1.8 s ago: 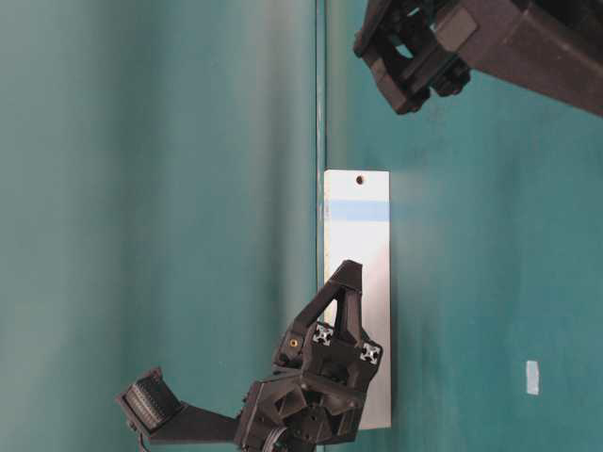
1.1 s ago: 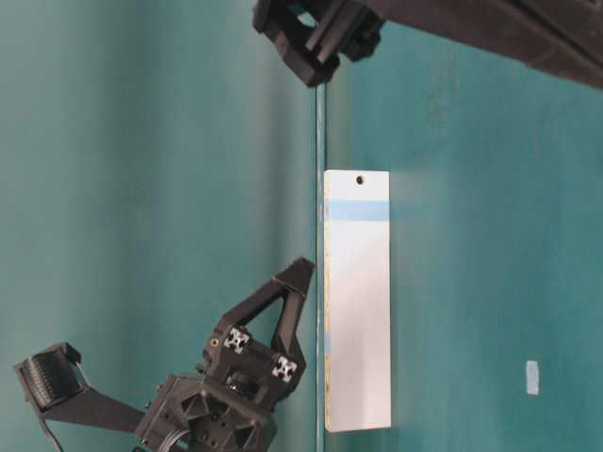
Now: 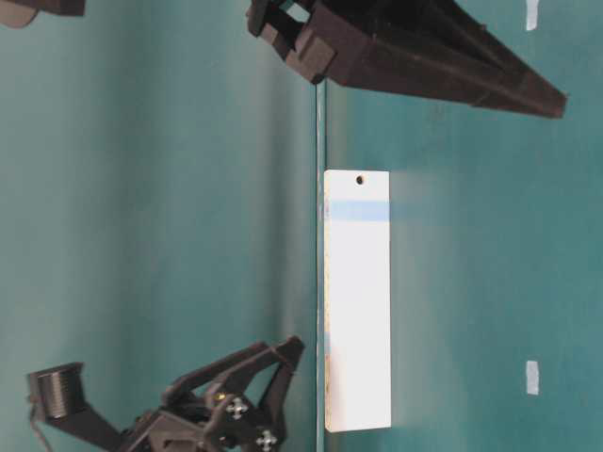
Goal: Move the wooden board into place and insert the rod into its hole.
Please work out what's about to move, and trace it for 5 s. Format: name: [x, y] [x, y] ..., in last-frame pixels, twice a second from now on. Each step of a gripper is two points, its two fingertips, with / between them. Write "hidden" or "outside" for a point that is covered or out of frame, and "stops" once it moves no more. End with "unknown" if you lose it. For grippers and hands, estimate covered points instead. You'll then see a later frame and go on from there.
white wooden board with blue tape: [357, 300] [357, 300] [356, 303] [355, 305] [353, 297] [347, 253] [403, 215] [453, 197] [472, 201] [482, 207] [483, 207]
left gripper: [299, 340]/[264, 346] [339, 323]/[303, 330] [355, 321]/[319, 330] [370, 320]/[334, 330] [382, 309]/[349, 320] [386, 266]/[359, 278] [449, 228]/[424, 242] [502, 216]/[476, 231] [515, 217]/[487, 232] [517, 216]/[490, 231] [512, 217]/[487, 232]
right gripper: [563, 108]/[563, 99] [569, 99]/[570, 89] [568, 99]/[569, 89] [567, 99]/[568, 89] [567, 99]/[567, 89] [568, 97]/[569, 87] [567, 97]/[568, 87] [566, 98]/[567, 89] [565, 99]/[566, 89] [550, 115]/[550, 105] [529, 137]/[529, 126]

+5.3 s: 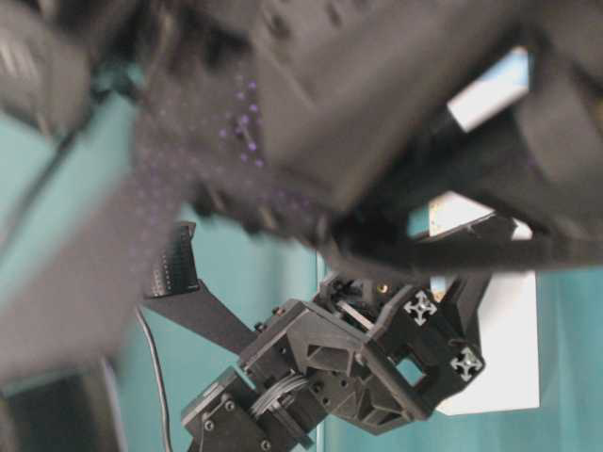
left gripper: [511, 218]/[486, 234] [519, 230]/[493, 243] [520, 231]/[494, 244] [521, 231]/[495, 245] [523, 233]/[497, 246] [524, 233]/[498, 246] [526, 234]/[499, 247] [529, 235]/[501, 248] [530, 237]/[503, 250] [532, 239]/[505, 252] [534, 240]/[506, 254]

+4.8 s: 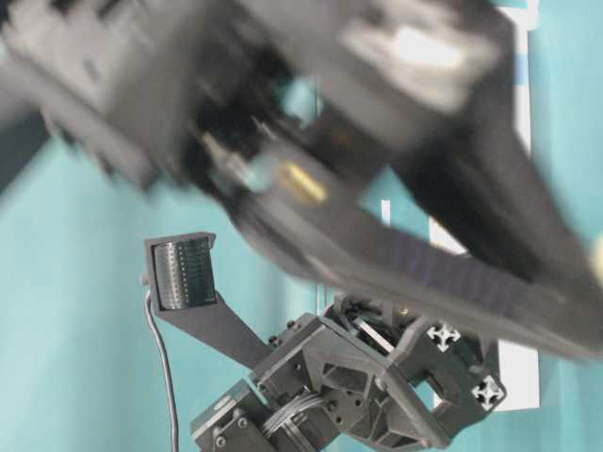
short wooden rod: [601, 264] [484, 201] [368, 138] [277, 84] [285, 69] [293, 53] [318, 64] [353, 74] [393, 78] [424, 79] [429, 75]
left gripper: [533, 239]/[506, 252] [535, 242]/[507, 255] [537, 244]/[508, 258] [539, 247]/[509, 261] [537, 251]/[508, 263] [535, 255]/[508, 266] stops
right gripper: outside outside outside [259, 102]/[249, 112] [268, 83]/[257, 93] [277, 65]/[266, 74] [302, 74]/[292, 82] [336, 85]/[327, 93] [375, 90]/[364, 99] [408, 93]/[396, 103] [414, 88]/[401, 97]

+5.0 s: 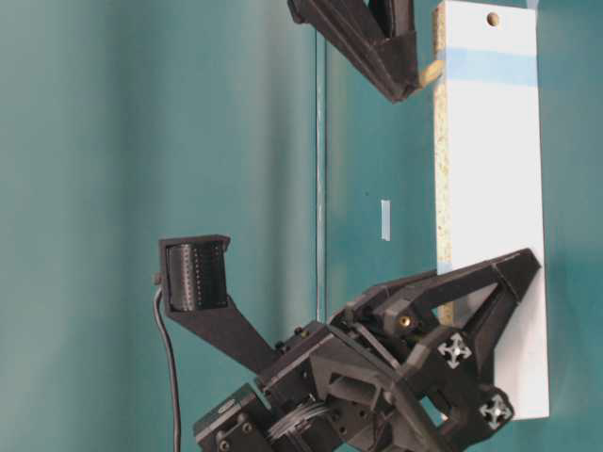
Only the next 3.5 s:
short wooden rod: [429, 75] [428, 67] [430, 67] [443, 68] [446, 69] [444, 62] stops
right gripper: [414, 89]/[401, 98] [415, 63]/[400, 74] [417, 63]/[403, 75] [436, 64]/[420, 77] [444, 67]/[428, 80] [455, 46]/[434, 62] [462, 3]/[425, 33] [371, 16]/[334, 50]

